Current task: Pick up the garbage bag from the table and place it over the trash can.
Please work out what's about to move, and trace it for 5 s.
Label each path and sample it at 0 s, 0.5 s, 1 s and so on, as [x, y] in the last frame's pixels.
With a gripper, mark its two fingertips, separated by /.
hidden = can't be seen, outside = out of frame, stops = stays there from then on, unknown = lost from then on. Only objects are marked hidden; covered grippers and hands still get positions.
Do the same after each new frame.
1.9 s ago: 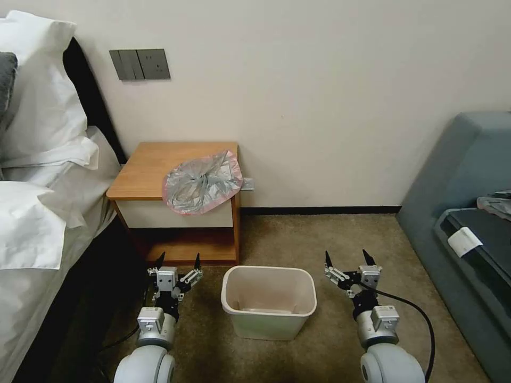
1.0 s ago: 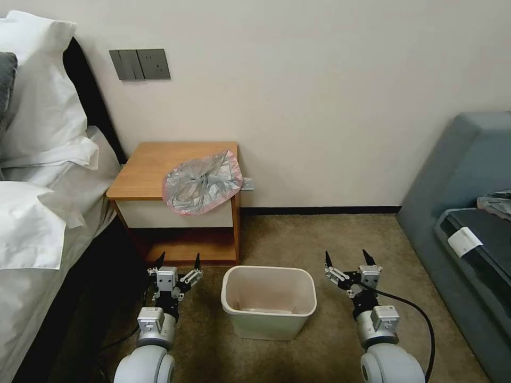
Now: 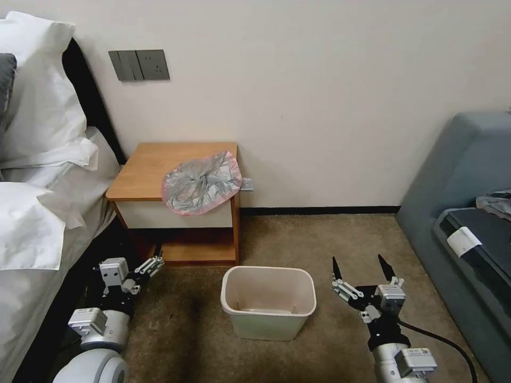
gray garbage bag with pink rim: [204, 183] [204, 183] [204, 183] [204, 183] [204, 182] [205, 182] [208, 203] [217, 235] [224, 260] [232, 284] [235, 291]
robot's left gripper: [121, 243]/[161, 239] [153, 249]/[189, 249] [162, 249]/[197, 250] [164, 255]/[199, 257] [165, 258]/[199, 260] [164, 260]/[199, 261] [135, 261]/[170, 257] [129, 261]/[164, 255] [132, 260]/[166, 255] [140, 260]/[174, 256] [145, 256]/[180, 255]
robot's right gripper: [378, 257]/[334, 258] [345, 217]/[310, 236] [268, 192]/[262, 219] [253, 176]/[249, 199] [248, 181]/[246, 192] [249, 185]/[249, 185] [258, 207]/[258, 207] [267, 231]/[267, 231] [276, 273]/[276, 274] [283, 273]/[281, 279] [305, 248]/[297, 273]

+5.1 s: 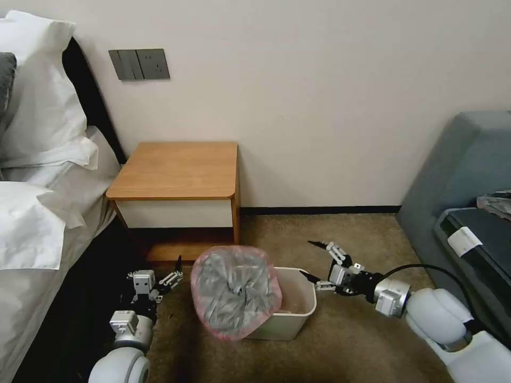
gray garbage bag with pink rim: [236, 291] [237, 291] [238, 291] [240, 292] [241, 292] [242, 293] [243, 293] [239, 295] [236, 296] [231, 293] [220, 270]
beige plastic trash can: [268, 302] [268, 302] [268, 302] [268, 302] [268, 303] [268, 303] [267, 303] [265, 304] [262, 304] [259, 299] [250, 271]
robot's left gripper: [146, 256]/[181, 255] [171, 249]/[205, 251] [217, 280]/[246, 280] [219, 279]/[244, 273] [208, 275]/[234, 272] [212, 284]/[239, 279] [213, 279]/[239, 274] [219, 280]/[237, 277] [227, 282]/[230, 282] [215, 267]/[216, 267] [200, 242]/[202, 242]
robot's right gripper: [310, 243]/[301, 272] [330, 226]/[311, 259] [323, 232]/[302, 264] [318, 238]/[297, 271] [316, 241]/[295, 274] [314, 241]/[294, 274] [313, 243]/[293, 276] [312, 246]/[292, 280] [311, 248]/[291, 282] [307, 238]/[278, 268] [255, 241]/[223, 263]

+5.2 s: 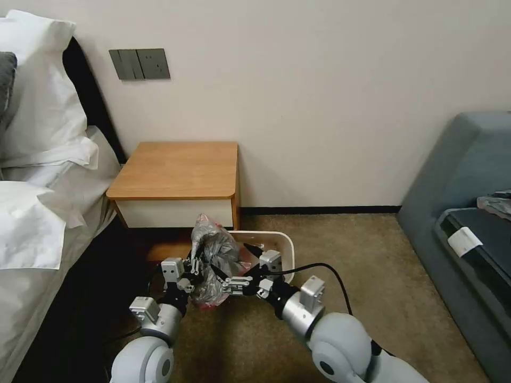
gray garbage bag with pink rim: [216, 260] [217, 262] [218, 263] [219, 265] [222, 266] [232, 265] [246, 262] [250, 257] [240, 251] [228, 245] [229, 244]
beige plastic trash can: [246, 260] [248, 262] [250, 263] [251, 264] [251, 265] [253, 267] [255, 266] [253, 261] [242, 253] [230, 246] [230, 245]
robot's left gripper: [201, 241]/[203, 241] [203, 242]/[205, 242] [206, 243]/[208, 243] [207, 244]/[209, 244] [206, 246]/[208, 246] [208, 246]/[210, 246] [210, 240]/[212, 241] [205, 234]/[207, 234] [189, 232]/[191, 232] [183, 235]/[184, 235] [182, 228]/[184, 228]
robot's right gripper: [245, 246]/[213, 267] [247, 243]/[220, 259] [237, 249]/[228, 255] [234, 254]/[234, 255] [230, 247]/[230, 247] [252, 224]/[252, 224] [281, 224]/[281, 225] [298, 233]/[298, 233] [311, 234]/[301, 244] [308, 227]/[276, 237] [267, 259]/[238, 256]

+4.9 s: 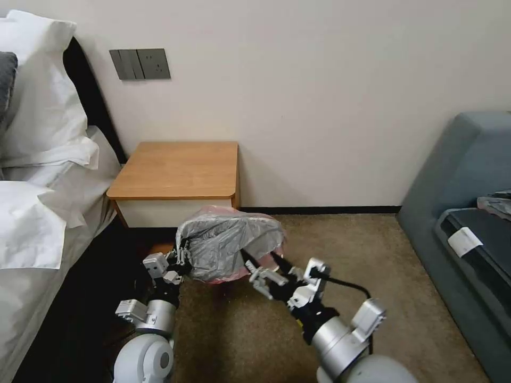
beige plastic trash can: [230, 245] [230, 247] [233, 250] [234, 254] [232, 253] [233, 254] [235, 253] [235, 253] [233, 250] [230, 247] [228, 245]
robot's left gripper: [182, 228]/[184, 228] [183, 233]/[184, 233] [187, 235]/[189, 235] [188, 241]/[190, 241] [186, 241]/[187, 241] [186, 241]/[188, 241] [185, 239]/[187, 239] [188, 239]/[189, 239] [184, 241]/[186, 240] stops
robot's right gripper: [271, 255]/[242, 253] [269, 266]/[241, 260] [273, 265]/[245, 259] [268, 261]/[248, 257] [259, 257]/[256, 257] [258, 260]/[258, 260] [280, 272]/[280, 272] [279, 281]/[279, 281] [288, 279]/[288, 279] [293, 242]/[284, 236] [296, 246]/[279, 228]

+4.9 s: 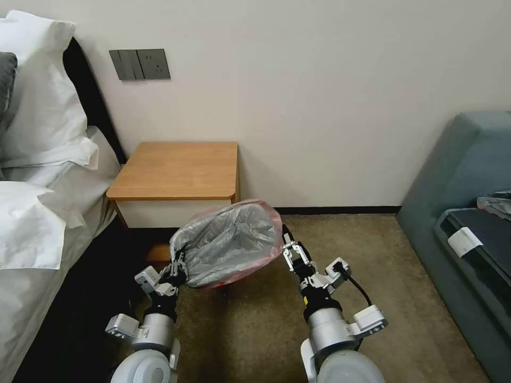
gray garbage bag with pink rim: [228, 244] [228, 244] [226, 245] [227, 244] [228, 241] [229, 241] [232, 246] [232, 250] [232, 250] stops
beige plastic trash can: [228, 245] [228, 245] [228, 246] [228, 245] [229, 242] [231, 242] [233, 247] [234, 251] [237, 251] stops
robot's left gripper: [181, 244]/[182, 243] [182, 244]/[183, 243] [183, 244]/[184, 243] [183, 243]/[184, 242] [184, 241]/[185, 240] [184, 241]/[185, 240] [190, 247]/[191, 246] [191, 251]/[191, 250] stops
robot's right gripper: [296, 244]/[281, 228] [288, 248]/[270, 229] [280, 242]/[268, 231] [274, 236]/[273, 235] [286, 245]/[285, 245] [305, 236]/[304, 236] [288, 234]/[278, 230] [302, 237]/[286, 228] [294, 246]/[282, 234] [283, 244]/[272, 233] [277, 237]/[271, 232]

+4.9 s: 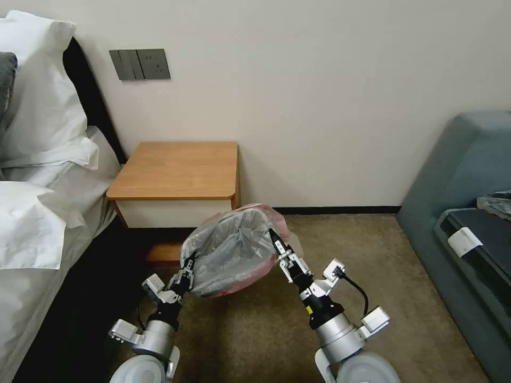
gray garbage bag with pink rim: [236, 251] [236, 252] [237, 252] [240, 252] [245, 255] [246, 252] [245, 254] [244, 256] [244, 255] [244, 255] [242, 250]
robot's left gripper: [193, 251]/[194, 251] [193, 252]/[194, 251] [194, 250]/[195, 250] [196, 248]/[197, 248] [199, 248]/[200, 247] [197, 250]/[199, 249] [199, 250]/[200, 249] [204, 248]/[205, 247] [205, 247]/[207, 246] [200, 247]/[201, 245] [197, 245]/[197, 245]
robot's right gripper: [278, 238]/[270, 232] [275, 234]/[274, 234] [280, 234]/[280, 234] [287, 241]/[286, 241] [299, 247]/[298, 247] [305, 241]/[305, 241] [303, 244]/[303, 244] [291, 252]/[291, 252] [289, 259]/[289, 259] [295, 260]/[286, 268] [305, 275]/[290, 304]

